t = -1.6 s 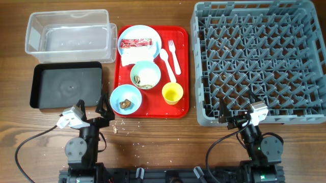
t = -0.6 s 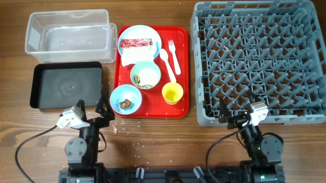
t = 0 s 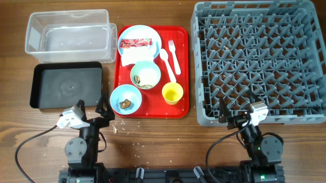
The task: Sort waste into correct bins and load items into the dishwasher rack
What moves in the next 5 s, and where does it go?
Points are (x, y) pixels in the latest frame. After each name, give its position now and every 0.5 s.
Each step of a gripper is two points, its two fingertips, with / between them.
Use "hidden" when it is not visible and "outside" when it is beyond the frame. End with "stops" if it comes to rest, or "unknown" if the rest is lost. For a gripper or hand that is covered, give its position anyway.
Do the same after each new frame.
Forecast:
red wrapper: (136, 43) (136, 43) (136, 43) (136, 43) (137, 43) hidden hidden hidden hidden (73, 39) (73, 39)
white napkin: (137, 55) (137, 55) (137, 55) (137, 55) (137, 55) (123, 43) (99, 22) (81, 8) (86, 22) (91, 35) (92, 38)
robot's left gripper: (82, 100)/(104, 94) (88, 94)/(110, 93) (88, 88)/(115, 92) (114, 31)/(139, 42) (131, 35)/(149, 48) (140, 48)/(145, 52) (134, 31)/(134, 31) (73, 27)/(90, 25) (93, 43)/(119, 42) (133, 91)/(155, 93) (142, 102)/(146, 103)
robot's right gripper: (221, 97)/(248, 90) (223, 95)/(252, 87) (226, 92)/(256, 81) (225, 59)/(254, 51) (216, 66)/(241, 61) (215, 69)/(240, 64) (215, 69)/(240, 64) (215, 70)/(240, 65) stops

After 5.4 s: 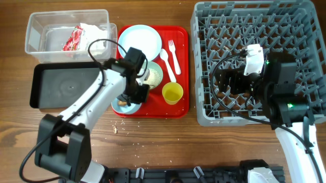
green bowl: (148, 75) (148, 75) (148, 75) (148, 75) (148, 75) (148, 75) (148, 75) (148, 75) (138, 74) (94, 76) (83, 72)
light blue bowl: (126, 99) (81, 74) (75, 63) (79, 70) (123, 92) (130, 100) stops
brown food scrap: (123, 103) (77, 78) hidden (59, 100) hidden (59, 100) stops
rice with food bits: (148, 78) (148, 78) (148, 78) (148, 78) (148, 78) (148, 78) (148, 78) (148, 78) hidden (80, 80) (78, 87)
robot's left gripper: (141, 101)/(141, 101) (86, 66)/(86, 66) (69, 56)/(69, 56) (63, 56)/(63, 56) (136, 89)/(136, 89) (140, 101)/(148, 102) (150, 69)/(163, 78) (156, 79)/(162, 84) (160, 74)/(160, 74) (105, 65)/(105, 65) (86, 65)/(86, 65)

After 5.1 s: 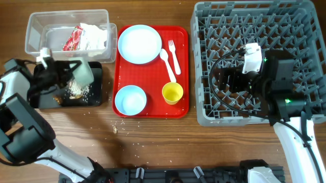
green bowl: (82, 72) (68, 69) (69, 76) (118, 68) (139, 72) (142, 74) stops
yellow cup: (173, 93) (173, 93) (173, 93) (173, 93) (173, 93) (173, 93) (174, 87) (171, 61) (172, 62) (174, 63) (176, 63)
rice with food bits: (77, 89) (70, 85) stops
robot's left gripper: (81, 62)/(81, 62) (63, 60)/(63, 60) (65, 65)/(65, 65) (120, 56)/(120, 56) (152, 75)/(153, 75) (159, 76)/(172, 81) (169, 85)/(169, 85) (166, 62)/(166, 62) (167, 63)/(167, 63) (171, 65)/(171, 65) (170, 64)/(170, 64)
robot's right gripper: (214, 71)/(239, 67) (214, 71)/(239, 67) (214, 71)/(239, 66) (214, 69)/(239, 65) (214, 70)/(239, 66) (214, 71)/(239, 66) (206, 73)/(227, 67) (183, 71)/(187, 58) (181, 70)/(184, 58) (179, 69)/(181, 58) (178, 69)/(180, 61)

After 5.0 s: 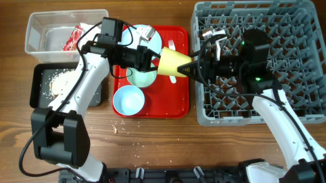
green bowl: (142, 74) (142, 74) (142, 74) (142, 74) (142, 74) (142, 74) (143, 76) (150, 70) (213, 23) (224, 9) (215, 21)
yellow cup: (174, 63) (198, 64) (223, 93) (218, 97) stops
robot's left gripper: (170, 64)/(170, 64) (160, 59)/(162, 59) (132, 65)/(136, 65) (130, 67)/(135, 67) (129, 67)/(136, 67) (86, 52)/(107, 48) (77, 55)/(103, 48) stops
robot's right gripper: (178, 69)/(180, 61) (199, 64)/(207, 64) (221, 94)/(238, 97) (213, 96)/(229, 97) (209, 85)/(230, 87) (159, 66)/(172, 65) (155, 78)/(159, 78) (159, 77)/(159, 77) (245, 21)/(246, 21) (232, 5)/(232, 5) (210, 23)/(220, 14)

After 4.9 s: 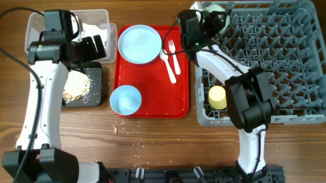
light blue plate: (140, 44) (140, 44) (140, 44) (140, 44) (140, 44) (140, 44) (139, 46) (138, 50) (137, 54) (188, 10) (243, 39)
green bowl: (216, 19) (208, 34) stops
light blue bowl: (125, 100) (125, 100) (125, 100) (191, 49) (238, 50) (226, 52) hidden hidden (211, 72) stops
robot's right gripper: (215, 22)/(225, 13) (177, 33)/(195, 19) (138, 102)/(148, 101) (200, 55)/(201, 55) (247, 46)/(247, 45) (214, 55)/(219, 46) (180, 35)/(199, 26) (149, 55)/(157, 57) (153, 59)/(154, 59) (222, 2)/(222, 2) (270, 16)/(270, 16)

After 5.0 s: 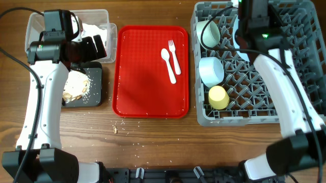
light blue plate: (243, 39) (239, 50) (241, 47) stops
white plastic spoon: (168, 65) (168, 65) (168, 64) (169, 63) (191, 65) (247, 83) (235, 94) stops
white plastic fork: (175, 57) (175, 57) (175, 57) (175, 57) (175, 57) (175, 57) (174, 57) (182, 55) (214, 65) (242, 87) (243, 86)
robot's right gripper: (270, 16)/(270, 16) (233, 28)/(258, 12) (164, 43)/(182, 39) (165, 66)/(169, 66) (182, 50)/(182, 50) (249, 64)/(255, 67) (165, 54)/(176, 52) (171, 60)/(172, 60) (253, 55)/(254, 56) (233, 55)/(258, 66) (231, 64)/(264, 52)

